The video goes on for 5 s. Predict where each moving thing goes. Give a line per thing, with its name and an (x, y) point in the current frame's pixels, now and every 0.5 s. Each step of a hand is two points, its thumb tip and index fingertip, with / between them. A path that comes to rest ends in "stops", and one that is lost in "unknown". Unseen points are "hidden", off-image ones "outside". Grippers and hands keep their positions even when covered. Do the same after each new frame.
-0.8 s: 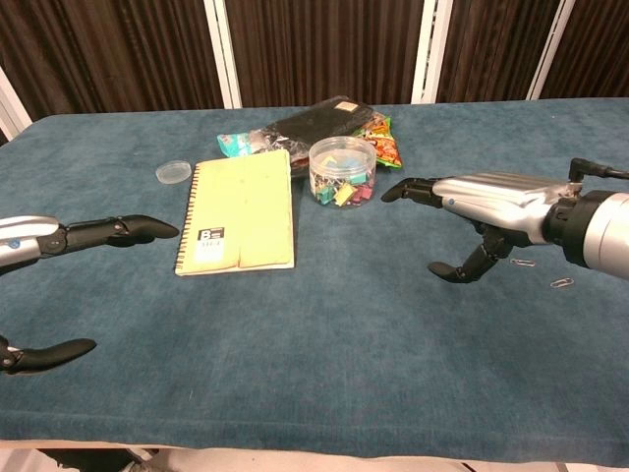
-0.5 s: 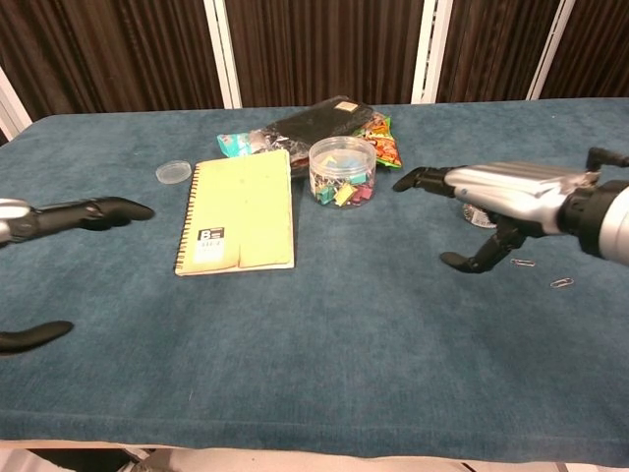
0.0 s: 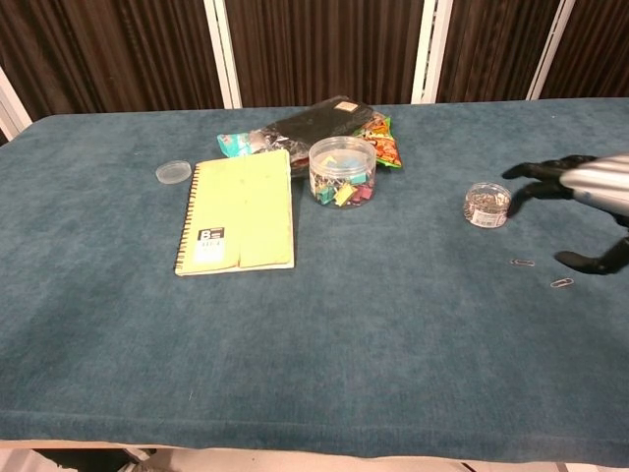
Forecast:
silver paper clip: (562, 283) (562, 283) (562, 283) (562, 282) (566, 283) (570, 273) (552, 225) (518, 184) (495, 195) (490, 200) (490, 200)
right robot hand: (555, 256)/(509, 215) (566, 281)/(548, 267) (562, 284)/(553, 276) (560, 285)/(557, 282) (562, 286)/(563, 282) (563, 276)/(567, 272) (546, 228)/(550, 224) (515, 186)/(518, 182) (499, 193)/(500, 188) (522, 211)/(516, 203) (541, 251)/(530, 240)

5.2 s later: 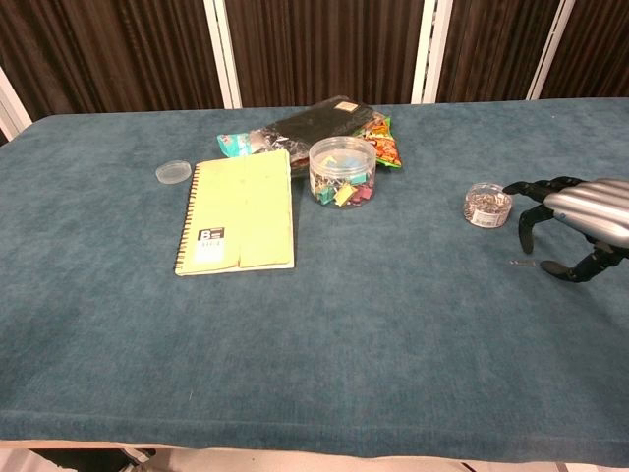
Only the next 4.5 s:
silver paper clip: (523, 263) (523, 263) (524, 264) (526, 266) (532, 266) (533, 259) (517, 213) (503, 195) (494, 201) (492, 202)
right robot hand: (541, 265)/(528, 253) (527, 268)/(519, 261) (525, 267)/(521, 264) (525, 268)/(523, 265) (528, 269)/(530, 266) (527, 262)/(531, 259) (513, 216)/(517, 212) (501, 197)/(505, 193) (510, 194)/(507, 186) (595, 196)/(590, 178)

